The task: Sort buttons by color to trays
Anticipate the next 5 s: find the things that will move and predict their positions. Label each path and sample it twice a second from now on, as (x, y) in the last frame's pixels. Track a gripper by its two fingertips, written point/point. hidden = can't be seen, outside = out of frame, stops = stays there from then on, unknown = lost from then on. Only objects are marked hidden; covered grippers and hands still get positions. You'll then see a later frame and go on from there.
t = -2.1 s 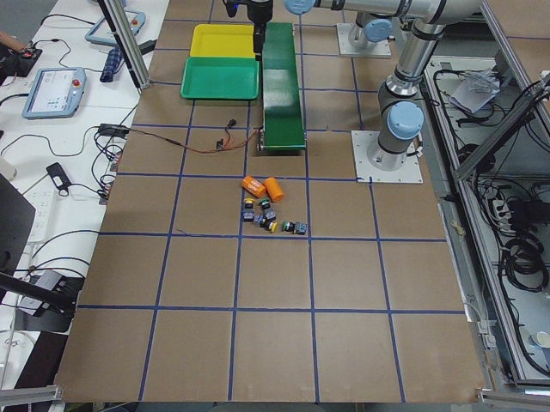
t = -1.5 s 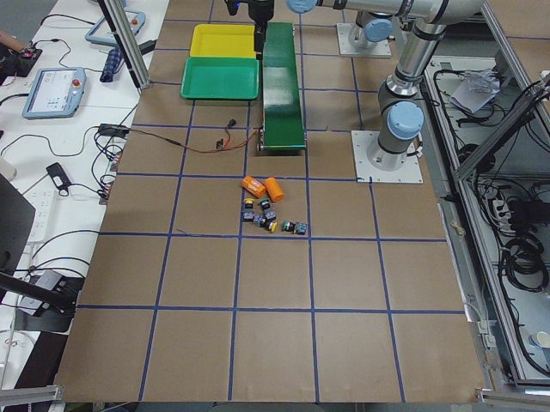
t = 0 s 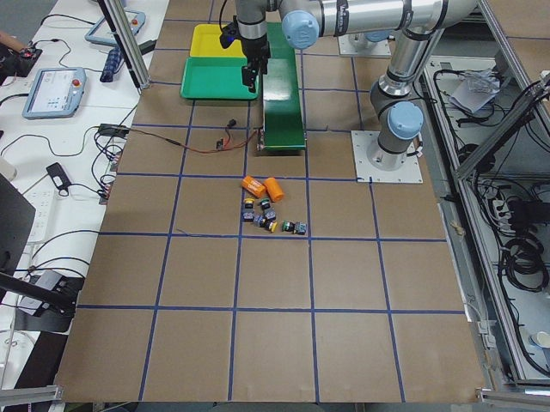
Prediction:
orange cylinder with white print: (253, 186) (253, 186) (253, 186) (253, 186) (252, 184) (248, 180) (244, 175) (249, 129) (258, 116) (267, 114) (277, 111)
plain orange cylinder: (274, 189) (274, 189) (274, 189) (274, 189) (276, 188) (281, 186) (286, 185) (287, 185) (285, 185) (283, 186) (280, 187)
robot's left gripper: (254, 92)/(264, 75) (238, 140)/(253, 124) (227, 179)/(243, 163) (233, 190)/(248, 173) (243, 191)/(258, 175) (246, 188)/(254, 180) (235, 175)/(244, 168) (238, 129)/(249, 124) (264, 106)/(276, 103) (275, 109)/(286, 106) (272, 108)/(286, 105)

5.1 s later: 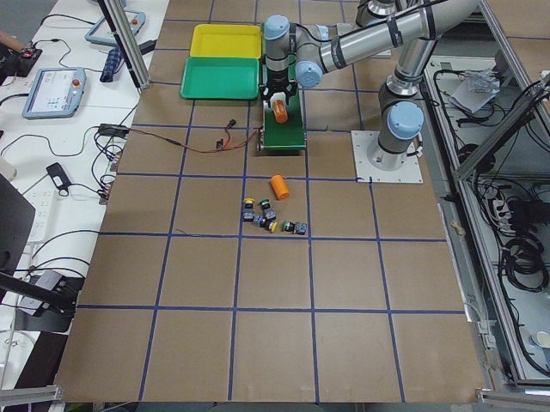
orange cylinder with white print: (279, 111) (281, 108) (281, 103) (280, 99) (280, 96) (280, 93) (279, 91) (279, 88) (279, 85) (279, 83) (279, 80)
plain orange cylinder: (279, 187) (277, 188) (274, 189) (272, 190) (272, 190) (272, 190) (271, 190) (267, 186) (267, 170) (272, 141) (278, 113)
robot's left gripper: (270, 107)/(287, 104) (256, 117)/(277, 112) (250, 153)/(271, 144) (252, 178)/(274, 171) (257, 186)/(281, 182) (260, 190)/(283, 185) (263, 192)/(277, 189) (261, 188)/(273, 186) (254, 163)/(267, 161) (262, 129)/(274, 127) (273, 114)/(284, 111)

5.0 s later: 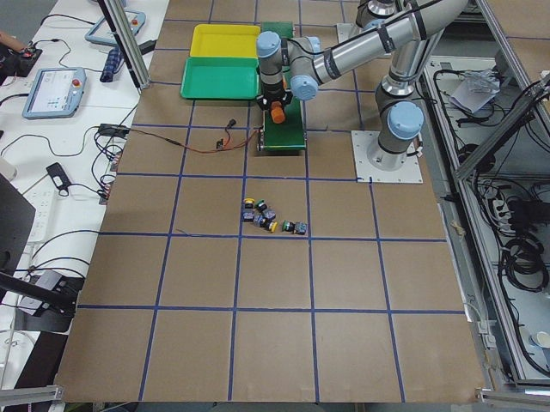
orange cylinder with white print: (279, 80) hidden hidden hidden hidden hidden (278, 63) (278, 60) (278, 58) (278, 55) (278, 53)
plain orange cylinder: (278, 112) (279, 109) (279, 106) (280, 102) (282, 99) (283, 96) (283, 92) (280, 90) (279, 88) (280, 85) (281, 82)
robot's left gripper: (273, 114)/(284, 111) (267, 113)/(286, 109) (258, 127)/(279, 122) (243, 157)/(266, 152) (222, 188)/(247, 186) (225, 212)/(250, 210) (229, 214)/(253, 212) (229, 215)/(250, 212) (223, 213)/(246, 211) (227, 210)/(250, 208) (230, 212)/(252, 210)

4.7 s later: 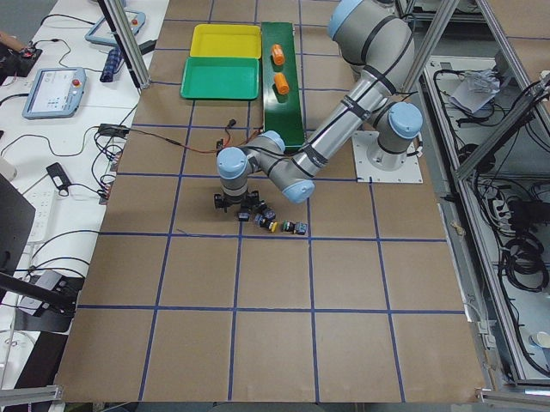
orange cylinder with white print: (278, 54) (278, 52) (277, 49) (277, 46) (277, 43) (277, 40) (276, 39) (276, 36) (276, 34) (276, 31) (276, 28)
plain orange cylinder: (281, 83) (280, 80) (280, 77) (279, 74) hidden hidden hidden hidden (278, 60) (278, 58) (278, 55)
yellow push button: (244, 210) (243, 210) (243, 199) (247, 171) (262, 143) (277, 118) (277, 117) (278, 114) (278, 110) (277, 107) (277, 104)
robot's left gripper: (228, 210)/(251, 208) (231, 213)/(251, 211) (237, 209)/(247, 208) (243, 172)/(253, 171) (267, 133)/(277, 132) (273, 121)/(283, 120) (263, 122)/(281, 121) (253, 148)/(272, 147) (248, 180)/(268, 176) (250, 201)/(269, 195) (252, 207)/(271, 201)
robot's right gripper: outside outside outside outside outside outside outside outside (267, 4)/outside (268, 10)/(266, 1) (276, 13)/(265, 7)

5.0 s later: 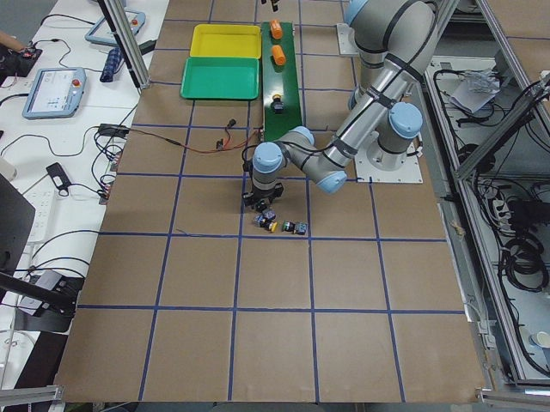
orange cylinder with white print: (276, 28) (275, 26) (275, 24) (275, 22) (276, 20) hidden hidden hidden hidden (269, 15) (269, 15)
plain orange cylinder: (278, 55) (278, 52) (278, 50) hidden hidden hidden hidden (278, 38) (278, 36) (278, 34) hidden
yellow push button: (277, 104) (277, 100) (277, 97) hidden hidden hidden hidden (276, 82) (276, 81) (276, 78) (276, 76)
green push button: (266, 210) (263, 193) (261, 176) (268, 152) (277, 127) (281, 114) (281, 112) (282, 109) (282, 106) (282, 104) (281, 101)
robot's left gripper: (253, 207)/(271, 201) (256, 205)/(266, 202) (251, 180)/(261, 177) (256, 130)/(266, 129) (274, 114)/(284, 112) (266, 117)/(285, 114) (252, 149)/(273, 142) (239, 189)/(259, 178) (236, 222)/(253, 208) (252, 233)/(266, 216) (258, 228)/(265, 218)
robot's right gripper: (276, 13)/(265, 7) (277, 15)/(261, 11) (265, 20)/(246, 15) (273, 28)/(255, 24) (279, 41)/(260, 40) (280, 39)/(261, 40) (278, 39)/(259, 41) (283, 44)/(265, 44) (285, 46)/(266, 47) (290, 51)/(271, 52) (292, 53)/(273, 54)

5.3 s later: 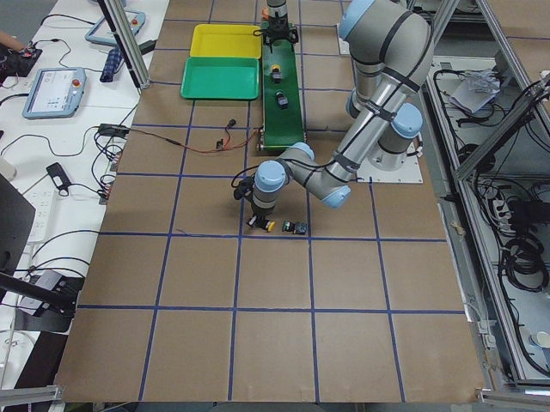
yellow push button: (276, 74) (275, 71) (275, 69) hidden hidden hidden (275, 57) (275, 53) (274, 49) (261, 42) (241, 34)
green push button: (281, 100) hidden hidden hidden hidden hidden (280, 82) (280, 79) (279, 76) (279, 74) (279, 71)
yellow push button: (264, 223) (261, 180) (264, 146) (277, 132) (280, 129) (280, 125) (279, 121) (279, 118) (279, 115) (279, 112) (279, 109)
green push button: (295, 227) (295, 227) (295, 227) (295, 227) (295, 227) (295, 227) (295, 227) (295, 227) (295, 227) (288, 219) (278, 207)
robot's left gripper: (253, 221)/(259, 215) (244, 183)/(251, 179) (260, 140)/(268, 138) (277, 126)/(285, 125) (269, 126)/(285, 125) (265, 165)/(286, 156) (270, 199)/(289, 185) (282, 224)/(296, 206) (289, 237)/(300, 217) (292, 236)/(299, 225) (281, 228)/(288, 220)
robot's right gripper: (290, 53)/(271, 54) (292, 55)/(273, 56) (289, 56)/(270, 57) (289, 58)/(270, 58) (288, 59)/(269, 59) (288, 59)/(269, 60) (288, 60)/(271, 60) (286, 58)/(272, 59) (279, 51)/(272, 51) (273, 44)/(267, 44) (246, 32)/(240, 31)

